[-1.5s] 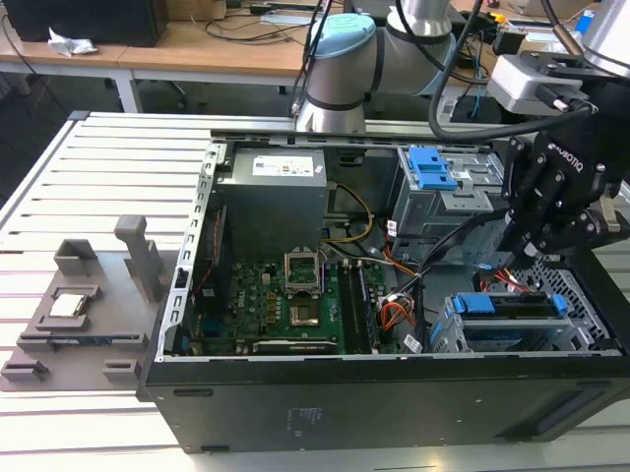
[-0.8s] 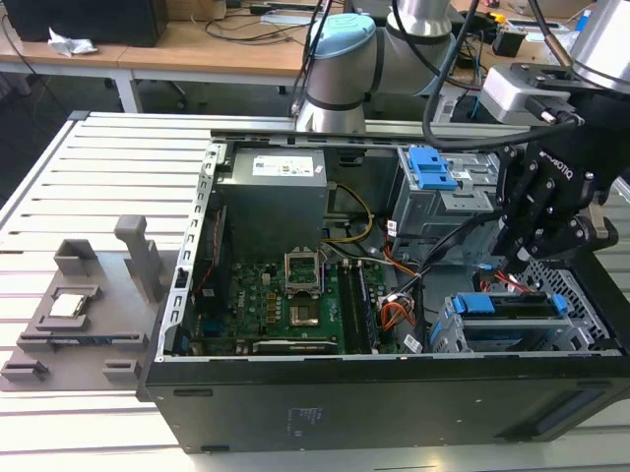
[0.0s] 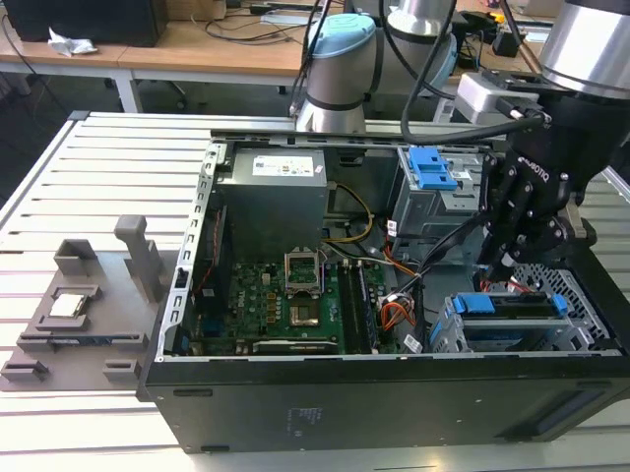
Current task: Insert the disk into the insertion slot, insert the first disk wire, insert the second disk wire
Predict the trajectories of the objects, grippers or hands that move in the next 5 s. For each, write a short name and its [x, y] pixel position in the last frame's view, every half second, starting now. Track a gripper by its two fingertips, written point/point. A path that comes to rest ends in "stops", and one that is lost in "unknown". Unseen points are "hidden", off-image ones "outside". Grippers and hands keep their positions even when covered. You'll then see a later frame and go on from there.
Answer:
gripper: [492, 258]/[502, 272] [486, 255]/[496, 269] [484, 260]/[494, 273] [488, 267]/[498, 279] [492, 272]/[495, 275] [495, 278]/[498, 281] [493, 273]/[495, 276] [492, 262]/[494, 266] [486, 247]/[487, 251] [486, 248]/[487, 251] [484, 243]/[490, 256]

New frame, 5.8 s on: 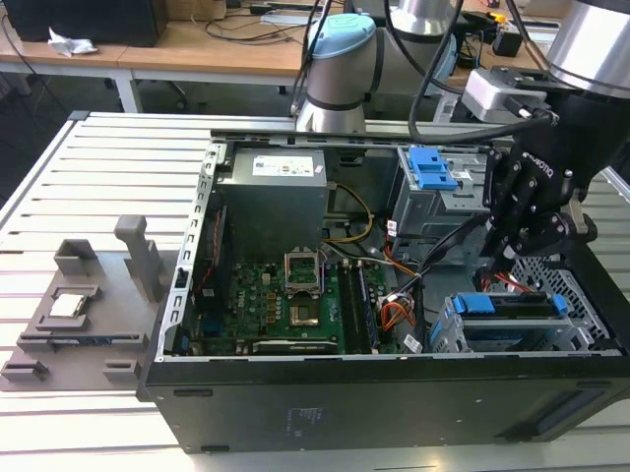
blue disk data cable: [479, 276] [479, 278] [479, 282] [479, 282] [481, 282] [483, 282] [485, 282] [487, 282] [491, 284] [495, 285] [498, 288]
gripper: [494, 251]/[502, 264] [492, 258]/[501, 270] [492, 265]/[502, 277] [491, 267]/[500, 279] [491, 268]/[500, 280] [493, 270]/[498, 277] [493, 270]/[498, 277] [505, 269]/[510, 276] [510, 276]/[516, 283] [513, 281]/[519, 289] [516, 286]/[522, 294]

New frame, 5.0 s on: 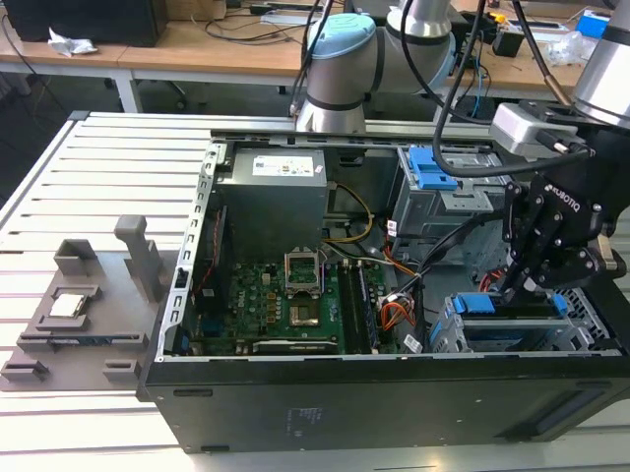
gripper: [516, 286]/[522, 294] [516, 286]/[522, 294] [515, 288]/[521, 296] [515, 288]/[521, 296] [515, 289]/[525, 302] [519, 295]/[530, 308] [521, 297]/[527, 305] [523, 299]/[526, 303] [526, 294]/[529, 298] [517, 281]/[520, 285] [515, 279]/[518, 283]

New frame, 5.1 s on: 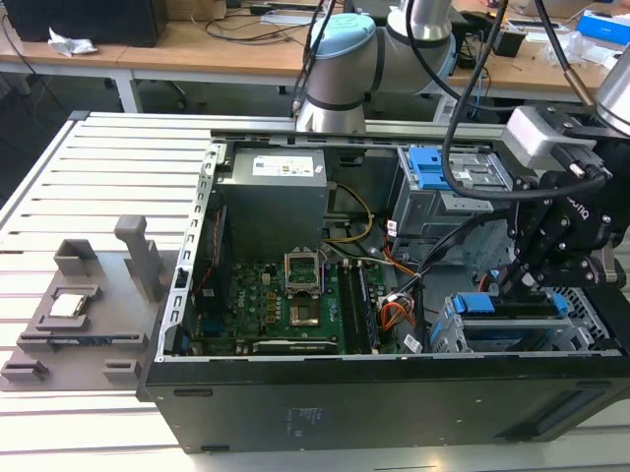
gripper: [515, 280]/[518, 284] [516, 281]/[519, 285] [522, 281]/[524, 285] [526, 282]/[528, 287] [525, 284]/[527, 288] [524, 286]/[526, 290] [524, 286]/[526, 290] [524, 286]/[526, 290] [524, 287]/[526, 291] [524, 287]/[526, 292] [525, 278]/[532, 289]

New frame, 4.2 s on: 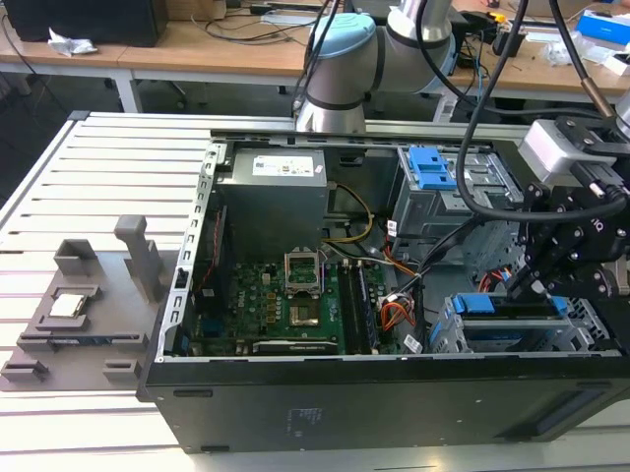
gripper: [524, 287]/[526, 291] [522, 283]/[528, 293] [527, 276]/[533, 286] [527, 271]/[533, 282] [524, 262]/[530, 272] [525, 258]/[532, 268] [513, 261]/[519, 271] [509, 266]/[515, 276] [510, 269]/[517, 279] [505, 265]/[520, 285] [502, 267]/[516, 287]

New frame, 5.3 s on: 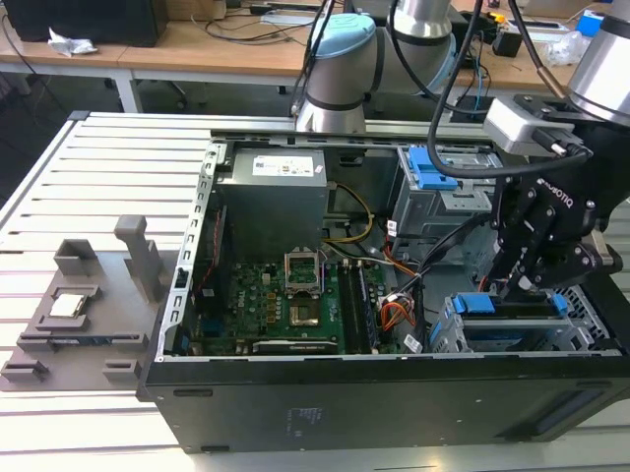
gripper: [502, 272]/[516, 291] [502, 274]/[516, 294] [508, 283]/[510, 287] [508, 283]/[511, 286] [510, 281]/[513, 284] [511, 281]/[513, 284] [514, 282]/[517, 286] [516, 281]/[518, 285] [521, 285]/[523, 289] stops

